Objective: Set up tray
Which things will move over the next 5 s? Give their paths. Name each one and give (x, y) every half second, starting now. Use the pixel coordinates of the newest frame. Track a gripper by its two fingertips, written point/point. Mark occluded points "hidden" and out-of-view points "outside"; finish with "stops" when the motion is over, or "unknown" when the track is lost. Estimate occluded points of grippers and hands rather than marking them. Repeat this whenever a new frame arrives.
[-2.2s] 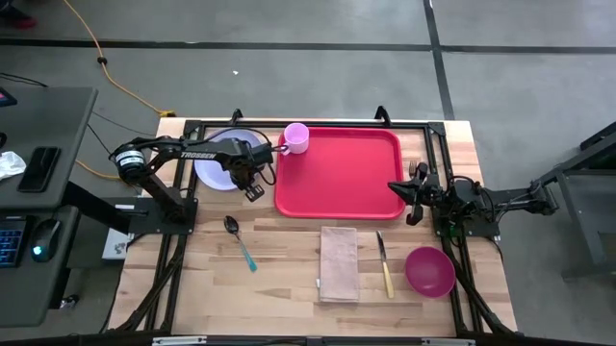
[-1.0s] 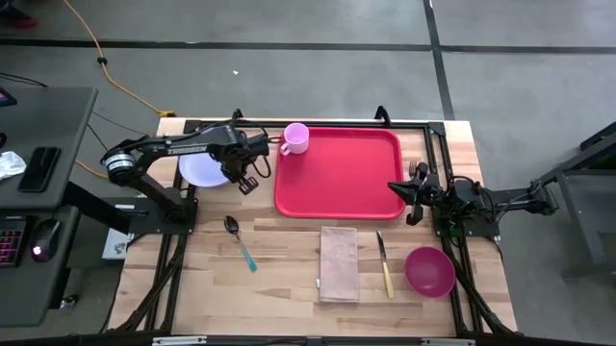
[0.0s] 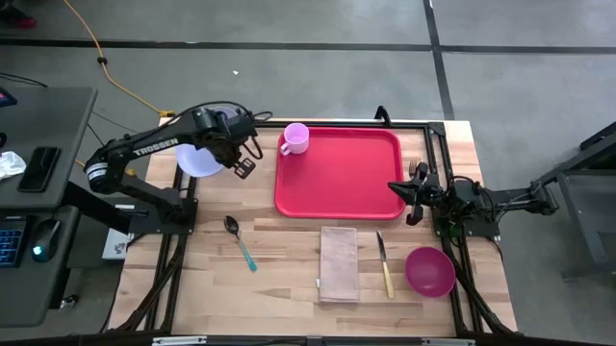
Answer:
lavender plate: (208, 142) (221, 137) (234, 133) (252, 132) (270, 139) (286, 139) (306, 142) (317, 147) (329, 151) (339, 153) (344, 159)
robot's left gripper: (234, 160)/(234, 161) (240, 150)/(240, 150) (257, 151)/(257, 152) (275, 153)/(275, 153) (288, 162)/(289, 163) (304, 163)/(304, 164) (320, 167)/(320, 167) (328, 172)/(329, 172) (338, 173)/(338, 174) (350, 179)/(350, 179) (356, 183)/(356, 183)
robot's right gripper: (388, 185)/(388, 185) (388, 185)/(388, 185) (388, 185)/(388, 185) (388, 185)/(388, 185) (388, 185)/(388, 185) (388, 185)/(388, 185) (388, 185)/(388, 185) (389, 182)/(389, 182) (392, 178)/(392, 178) (399, 176)/(399, 176) (401, 176)/(401, 176)

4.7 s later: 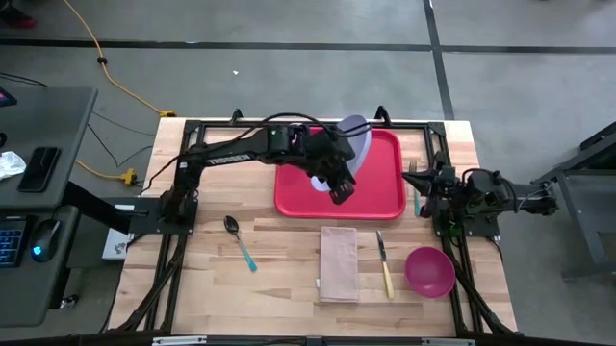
lavender plate: (341, 154) (346, 162) (344, 159) (344, 164) (343, 165) (340, 167) (339, 167) (337, 167) (337, 168) stops
robot's left gripper: (350, 178)/(350, 179) (356, 185)/(356, 186) (356, 182)/(356, 183) (355, 187)/(356, 187) (354, 189)/(354, 189) (351, 191)/(352, 191) (351, 191)/(351, 192) (350, 195)/(350, 195) stops

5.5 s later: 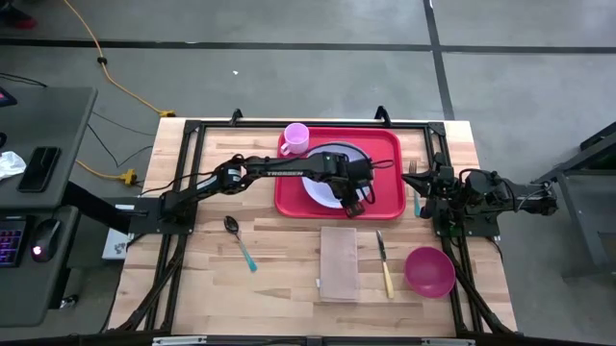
robot's left gripper: (351, 198)/(353, 203) (350, 196)/(354, 204) (350, 196)/(354, 203) (349, 186)/(353, 194) (341, 184)/(346, 192) (320, 190)/(324, 198) (306, 180)/(312, 189) (300, 171)/(307, 180) (297, 167)/(304, 176) (283, 154)/(290, 164) (264, 144)/(271, 153)

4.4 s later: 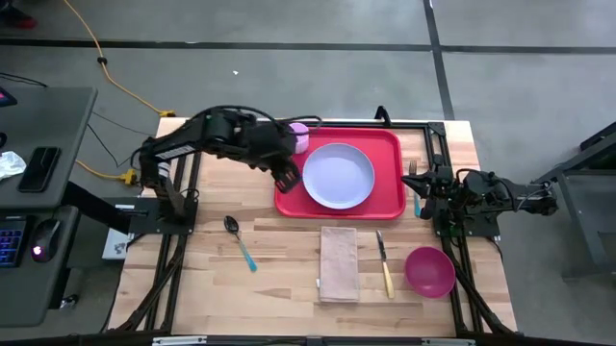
robot's left gripper: (286, 157)/(293, 166) (268, 145)/(275, 154) (252, 157)/(259, 165) (249, 176)/(255, 183) (253, 195)/(259, 202) (245, 213)/(250, 220) (249, 219)/(253, 226) (252, 226)/(256, 232) (257, 231)/(260, 238) stops
robot's right gripper: (400, 179)/(400, 179) (400, 179)/(400, 179) (400, 179)/(400, 179) (400, 179)/(400, 179) (400, 179)/(400, 179) (401, 177)/(401, 177) (401, 177)/(401, 177) (399, 186)/(399, 186) (389, 189)/(389, 189) (385, 196)/(385, 196) (384, 200)/(384, 200)

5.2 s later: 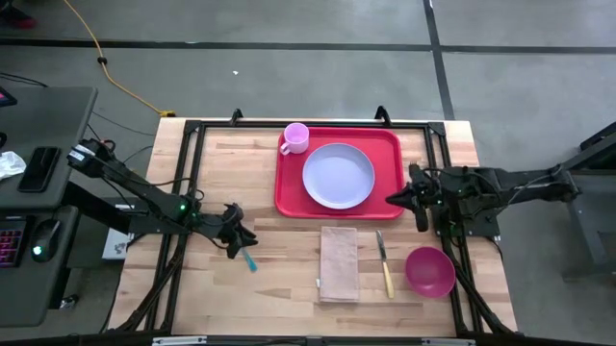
robot's left gripper: (256, 237)/(258, 243) (257, 232)/(257, 240) (250, 218)/(249, 227) (243, 215)/(240, 225) stops
robot's right gripper: (386, 201)/(386, 201) (388, 200)/(388, 200) (388, 200)/(388, 200) (389, 204)/(389, 204) (393, 217)/(393, 217) (402, 234)/(402, 234) (413, 238)/(413, 238) (423, 237)/(423, 237) (427, 234)/(427, 234) (426, 238)/(426, 232) (423, 243)/(422, 235)

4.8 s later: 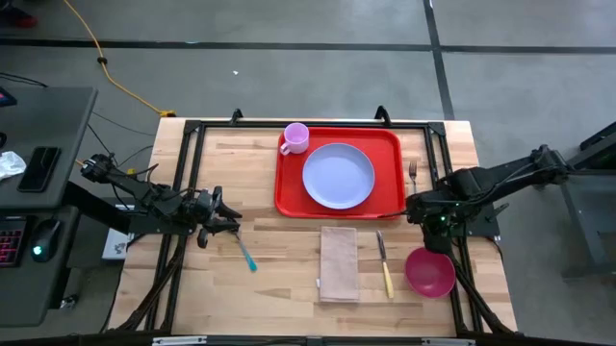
magenta bowl: (429, 272) (429, 272) (429, 272) (429, 272) (429, 272) (429, 272) (428, 270) (415, 268) (420, 273) (426, 274) (425, 272)
robot's right gripper: (424, 242)/(423, 234) (422, 245)/(421, 237) (420, 249)/(419, 241) (420, 250)/(419, 242) (421, 250)/(420, 241) (422, 252)/(421, 243) (417, 251)/(417, 244) (417, 248)/(417, 248) (421, 253)/(421, 253) (427, 255)/(427, 255) (427, 253)/(427, 253)

